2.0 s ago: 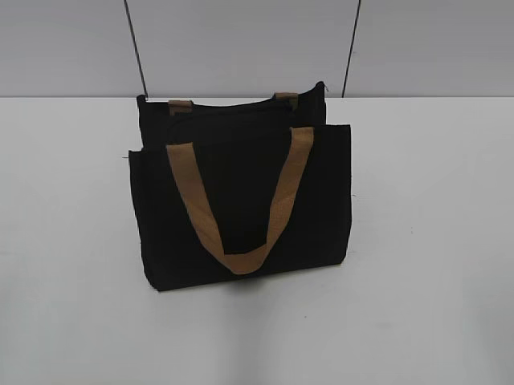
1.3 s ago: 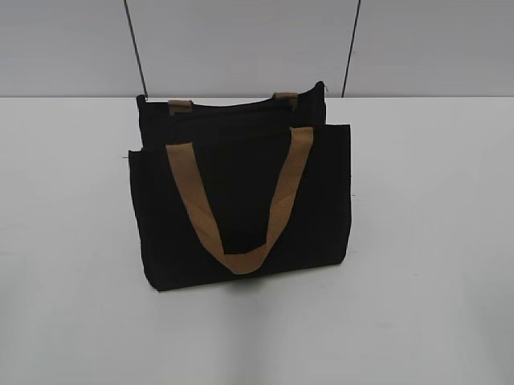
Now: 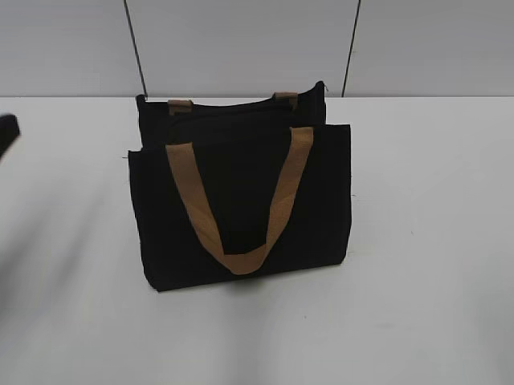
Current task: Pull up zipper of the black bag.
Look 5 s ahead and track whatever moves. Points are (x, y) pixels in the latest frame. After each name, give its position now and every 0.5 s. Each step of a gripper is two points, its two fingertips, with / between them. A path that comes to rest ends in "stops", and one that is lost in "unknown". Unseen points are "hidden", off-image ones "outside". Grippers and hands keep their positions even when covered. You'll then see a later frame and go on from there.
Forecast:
robot's left gripper: outside/(4, 118) (104, 196)/(131, 217) (140, 191)/(162, 212) (155, 189)/(173, 211) (167, 202)/(168, 203) (137, 153)/(138, 154) (90, 98)/(92, 100) (88, 100)/(90, 102) (91, 88)/(93, 89) (76, 63)/(78, 64) (73, 59)/(75, 60)
robot's right gripper: outside outside outside outside outside outside outside outside outside (488, 108)/(512, 85) (304, 113)/(328, 91)

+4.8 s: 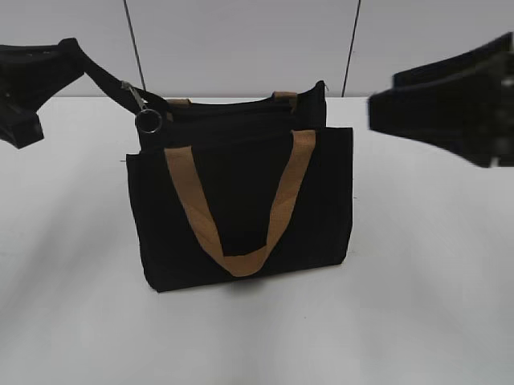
robot's right gripper: (383, 105)/(405, 85) (192, 127)/(217, 107) (147, 130)/(170, 111) (135, 142)/(157, 123) (137, 129)/(159, 110) (142, 125)/(162, 106) (121, 141)/(142, 119) (130, 117)/(151, 96) (142, 122)/(162, 100) (144, 133)/(163, 110) (146, 136)/(164, 114)

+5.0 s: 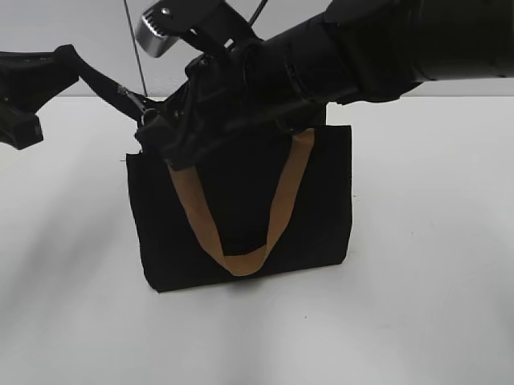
black tote bag with tan handles: (239, 189) (239, 189) (239, 189) (239, 189) (238, 189) (238, 188) (238, 188) (238, 188) (238, 188) (236, 188) (224, 187)
robot's left gripper: (69, 66)/(71, 67) (69, 66)/(71, 67) (69, 66)/(71, 68) (69, 66)/(71, 67) (69, 66)/(71, 67) (69, 66)/(71, 67) (69, 66)/(71, 67) (69, 66)/(71, 67) (69, 66)/(71, 67) (55, 52)/(57, 53) (30, 41)/(32, 42)
robot's right gripper: (145, 138)/(163, 116) (143, 138)/(156, 123) (143, 111)/(148, 106) (145, 128)/(155, 116) (145, 141)/(157, 127) (132, 145)/(145, 131) (136, 137)/(150, 124) (143, 130)/(147, 127) (150, 104)/(150, 104) (200, 111)/(200, 111) (269, 90)/(269, 90)

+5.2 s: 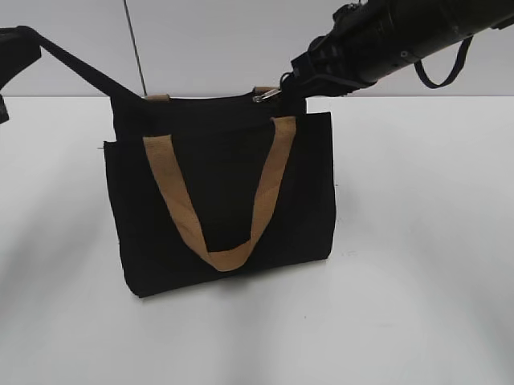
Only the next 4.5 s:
robot's left gripper: (29, 41)/(31, 42) (29, 41)/(31, 42) (9, 35)/(43, 49) outside outside/(8, 230) outside outside outside stops
robot's right gripper: (289, 92)/(289, 92) (294, 95)/(296, 94) (276, 103)/(310, 94) (281, 87)/(317, 77) (357, 74)/(397, 71) outside outside outside stops

